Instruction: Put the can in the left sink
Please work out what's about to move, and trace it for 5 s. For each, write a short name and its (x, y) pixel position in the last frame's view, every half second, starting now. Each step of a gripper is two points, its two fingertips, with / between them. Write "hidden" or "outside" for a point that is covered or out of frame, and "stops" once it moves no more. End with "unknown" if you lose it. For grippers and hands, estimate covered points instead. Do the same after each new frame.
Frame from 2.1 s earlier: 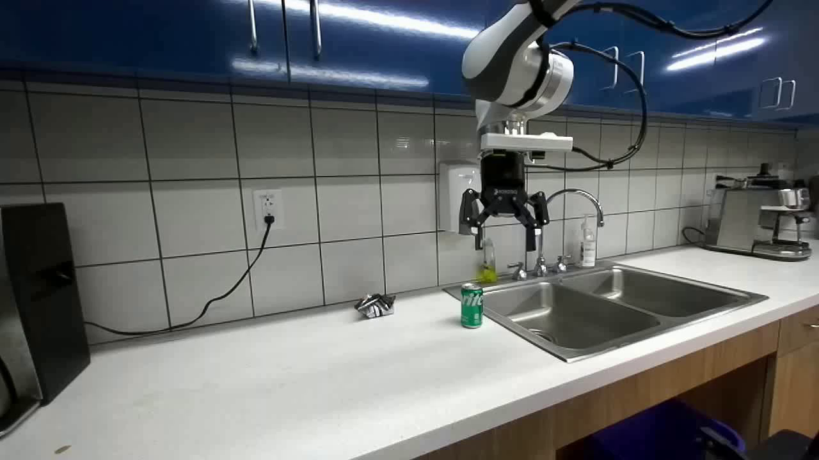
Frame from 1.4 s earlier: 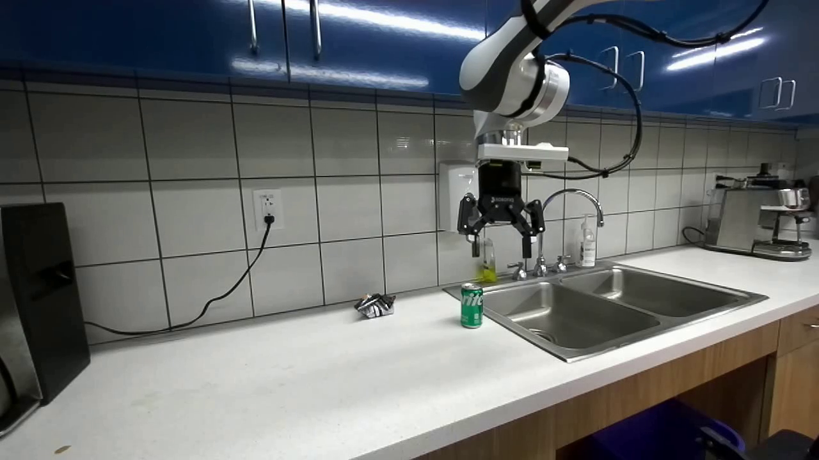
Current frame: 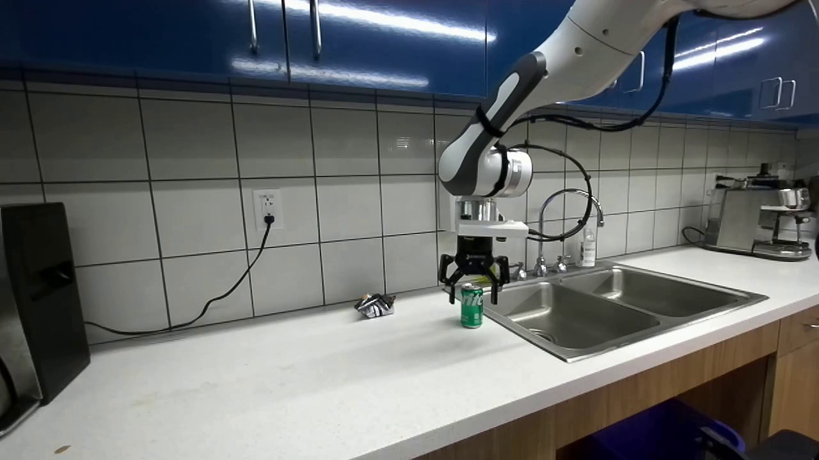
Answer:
green soda can: (471, 305) (471, 305) (471, 305) (471, 305) (471, 305) (471, 305) (471, 306) (472, 306) (469, 301) (466, 293) (466, 288)
gripper: (492, 303)/(454, 303) (490, 297)/(454, 299) (485, 293)/(452, 295) (489, 291)/(456, 293) (488, 291)/(456, 293) (488, 292)/(456, 294) (487, 295)/(458, 297) (484, 298)/(462, 300) (481, 295)/(459, 297) (478, 286)/(456, 288) (478, 280)/(457, 282)

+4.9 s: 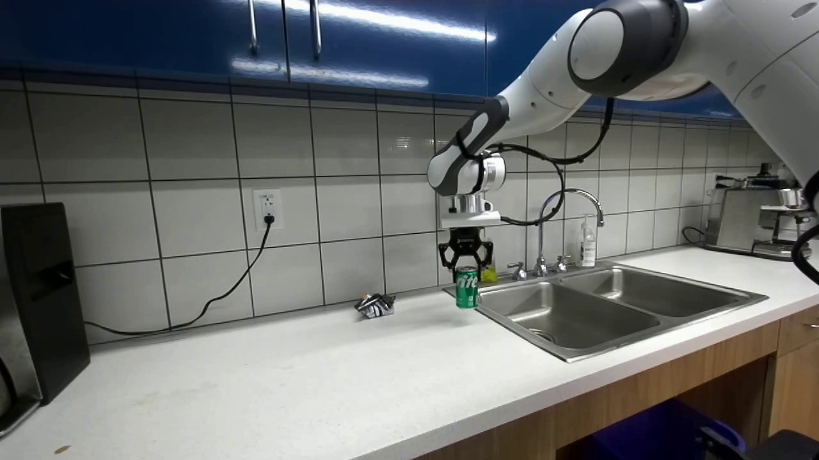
green soda can: (466, 287) (467, 291) (467, 291) (467, 292) (472, 293) (488, 289) (508, 289) (529, 295) (550, 302) (554, 317) (559, 331)
gripper: (478, 281)/(457, 282) (479, 284)/(457, 285) (479, 284)/(457, 285) (479, 284)/(457, 285) (483, 287)/(462, 288) (499, 282)/(478, 283) (521, 279)/(500, 280) (545, 284)/(524, 284) (562, 296)/(540, 295) (567, 311)/(545, 310) (572, 326)/(550, 324)

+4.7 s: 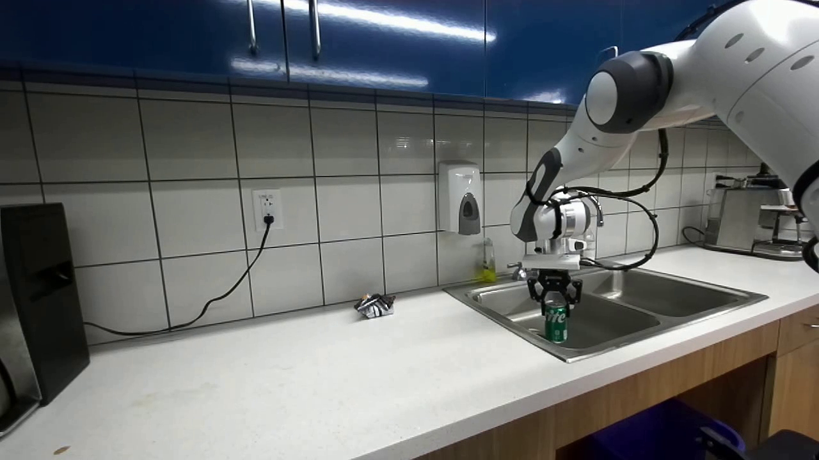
green soda can: (555, 322) (561, 335) (563, 338) stops
gripper: (568, 316)/(546, 315) (574, 329)/(551, 327) (577, 337)/(554, 335) (577, 339)/(555, 337) (582, 335)/(549, 332) (576, 320)/(543, 318) (574, 304)/(540, 303) (553, 298)/(520, 299) (553, 294)/(520, 296) (567, 289)/(534, 292) (583, 286)/(548, 289)

